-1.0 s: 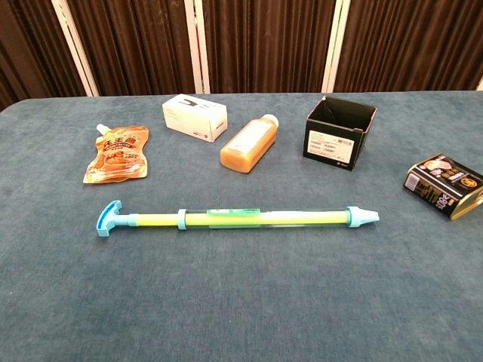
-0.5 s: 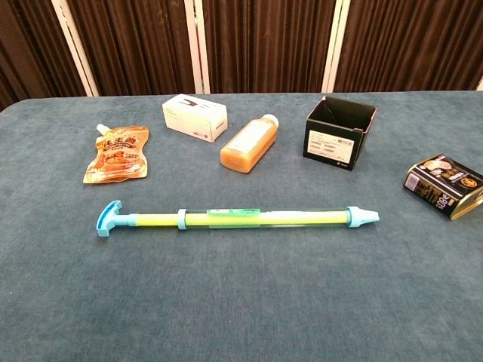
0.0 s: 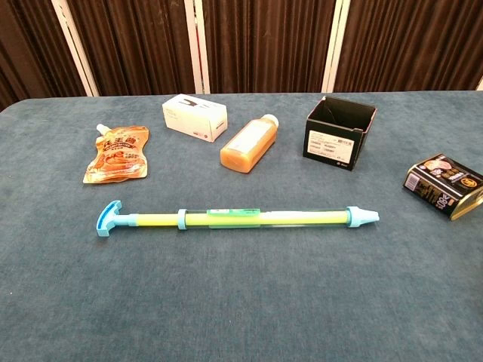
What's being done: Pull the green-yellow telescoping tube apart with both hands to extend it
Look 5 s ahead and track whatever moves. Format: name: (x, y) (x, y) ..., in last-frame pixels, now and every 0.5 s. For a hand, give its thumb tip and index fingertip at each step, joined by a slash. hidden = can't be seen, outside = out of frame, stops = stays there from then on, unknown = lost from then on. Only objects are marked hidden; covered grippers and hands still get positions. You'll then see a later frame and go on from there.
green-yellow telescoping tube: (237, 219) (237, 219) (237, 219) (237, 219) (237, 219) (238, 218) (240, 217) (243, 216) (248, 215) (248, 212) (255, 204)
left robot hand: outside (22, 201)/(58, 116) (43, 194)/(85, 106) (26, 194)/(66, 101) (19, 185)/(54, 94) (18, 181)/(51, 94) (19, 182)/(51, 100) (27, 186)/(57, 114) (44, 198)/(71, 144) (115, 203)/(128, 170) (152, 222)/(163, 192)
right robot hand: outside (426, 255)/(416, 207) (387, 242)/(386, 209) (359, 234)/(358, 207) (341, 233)/(337, 203) (335, 234)/(332, 206) (332, 233)/(331, 210) (333, 232)/(335, 212) (337, 230)/(340, 210) (337, 226)/(340, 205) (340, 216)/(343, 194)

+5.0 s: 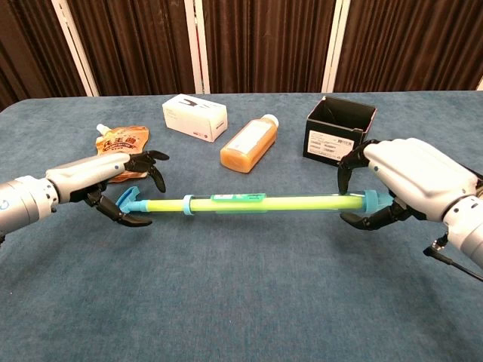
green-yellow telescoping tube: (255, 204) (269, 192) (274, 183) (283, 168) (289, 145) (296, 135) (304, 117) (304, 102) (297, 126) (287, 183) (279, 204)
left robot hand: (152, 222)/(163, 192) (149, 206)/(162, 194) (142, 188)/(149, 201) (140, 189)/(143, 204) (123, 180)/(125, 197) (99, 169)/(102, 187) (71, 167)/(74, 186) (55, 163)/(58, 182) (62, 161)/(60, 181) (71, 186)/(71, 194) (67, 199)/(89, 150)
right robot hand: (340, 216)/(343, 194) (353, 201)/(355, 179) (362, 181)/(368, 158) (380, 155)/(385, 128) (404, 121)/(410, 94) (437, 106)/(445, 80) (469, 81)/(481, 54) outside outside (454, 185)/(460, 163) (467, 190)/(450, 100)

